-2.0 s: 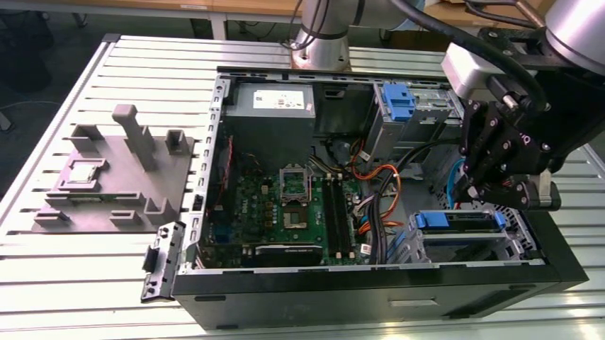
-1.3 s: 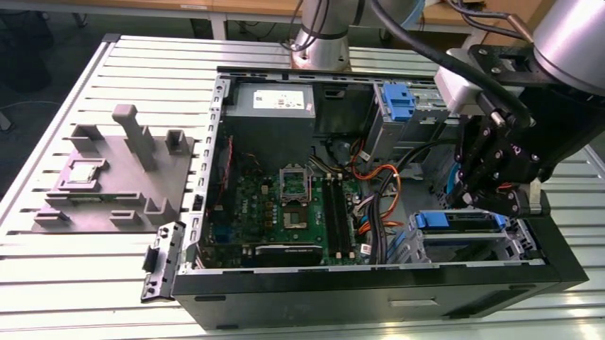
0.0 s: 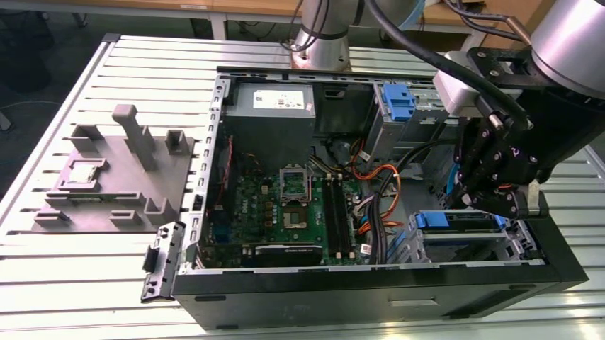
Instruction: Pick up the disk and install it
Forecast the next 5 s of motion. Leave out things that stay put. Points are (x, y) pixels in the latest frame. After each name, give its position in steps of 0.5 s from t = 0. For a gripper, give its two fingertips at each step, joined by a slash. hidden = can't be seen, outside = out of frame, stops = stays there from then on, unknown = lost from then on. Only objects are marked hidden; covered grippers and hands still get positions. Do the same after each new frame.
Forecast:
red and orange power cable with black connector: (454, 208) (456, 206) (457, 205) (458, 204) (459, 203) (460, 202) stops
gripper: (456, 203)/(456, 203) (460, 203)/(460, 203) (463, 203)/(463, 203) (463, 203)/(463, 203) (465, 203)/(465, 203) (470, 202)/(470, 203) stops

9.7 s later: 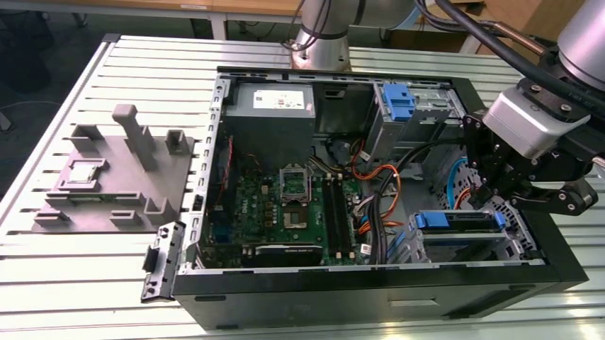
gripper: (479, 202)/(479, 202) (479, 202)/(479, 202) (481, 200)/(481, 200) (484, 197)/(484, 197) (487, 195)/(487, 195) (489, 193)/(489, 193) (490, 192)/(491, 192) (491, 191)/(491, 192) (491, 191)/(491, 192) (492, 191)/(492, 191) (496, 189)/(497, 190)

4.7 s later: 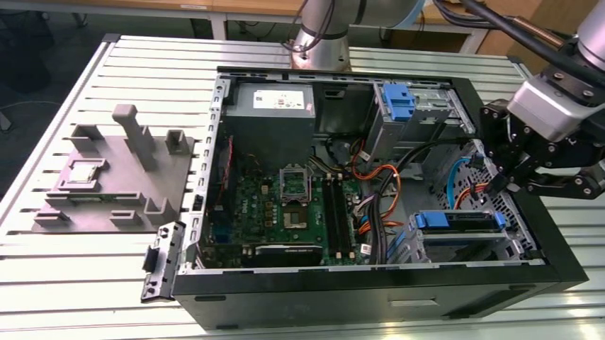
gripper: (494, 191)/(494, 191) (497, 189)/(497, 189) (499, 189)/(499, 189) (502, 188)/(503, 188) (503, 186)/(503, 186) (504, 184)/(505, 184) stops

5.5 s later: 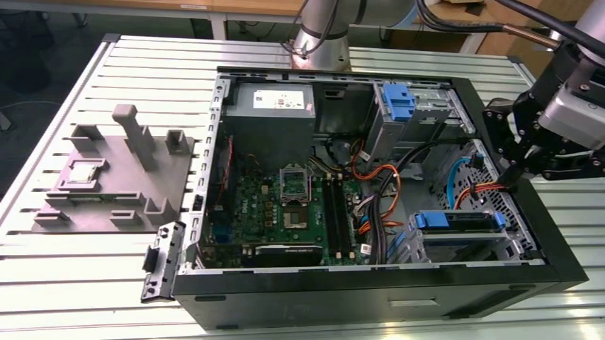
gripper: (507, 180)/(507, 181) (513, 182)/(513, 182) (516, 182)/(517, 182) (517, 182)/(517, 182) (517, 182)/(517, 182) (513, 181)/(520, 184) stops

